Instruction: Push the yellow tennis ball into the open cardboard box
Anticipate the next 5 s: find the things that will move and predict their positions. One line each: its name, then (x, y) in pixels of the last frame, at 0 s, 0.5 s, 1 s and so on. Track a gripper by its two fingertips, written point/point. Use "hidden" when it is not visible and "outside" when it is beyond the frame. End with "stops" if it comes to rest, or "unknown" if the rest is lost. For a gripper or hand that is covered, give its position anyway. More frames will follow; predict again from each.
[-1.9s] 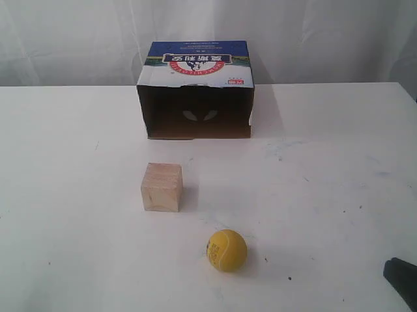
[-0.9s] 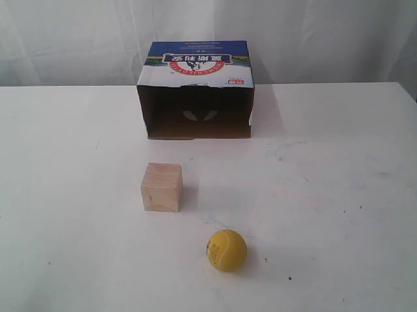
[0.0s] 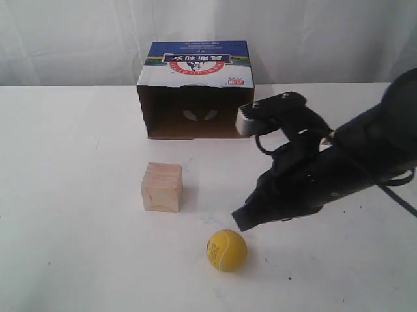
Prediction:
yellow tennis ball: (227, 250) (227, 250) (227, 250) (228, 248) (232, 236) (236, 220) (239, 199) (242, 179) (230, 156) (207, 132) (185, 107)
robot's right gripper: (250, 208)/(250, 208) (236, 237)/(236, 236) (222, 254)/(222, 253) (221, 256)/(221, 256) (229, 229)/(229, 229) (241, 192)/(241, 192) (262, 188)/(263, 188) (251, 157)/(251, 157) (255, 141)/(255, 140) (209, 134)/(209, 134) (237, 58)/(237, 58)

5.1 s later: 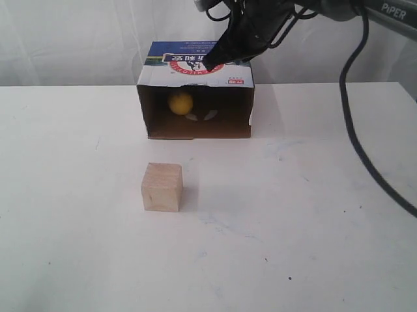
yellow tennis ball: (180, 103) (170, 83) (188, 85) (198, 91) (202, 95) (198, 92) (188, 88) (181, 85) (177, 84) (173, 83) (181, 84)
robot's right gripper: (238, 62)/(238, 62) (234, 82)/(235, 82) (284, 148)/(284, 148) (326, 177)/(326, 177) (341, 176)/(341, 176) (356, 193)/(356, 193) (369, 175)/(369, 175) (379, 196)/(379, 196) (412, 212)/(412, 212) (416, 238)/(416, 238) (412, 252)/(412, 252)

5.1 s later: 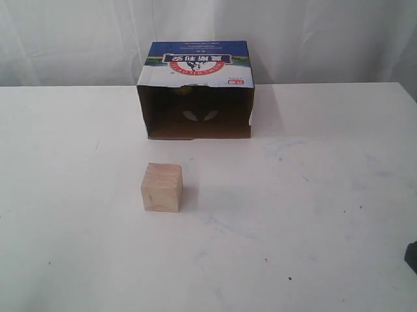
robot's right gripper: (411, 255)/(411, 255) (407, 252)/(407, 252) (416, 242)/(416, 242) stops

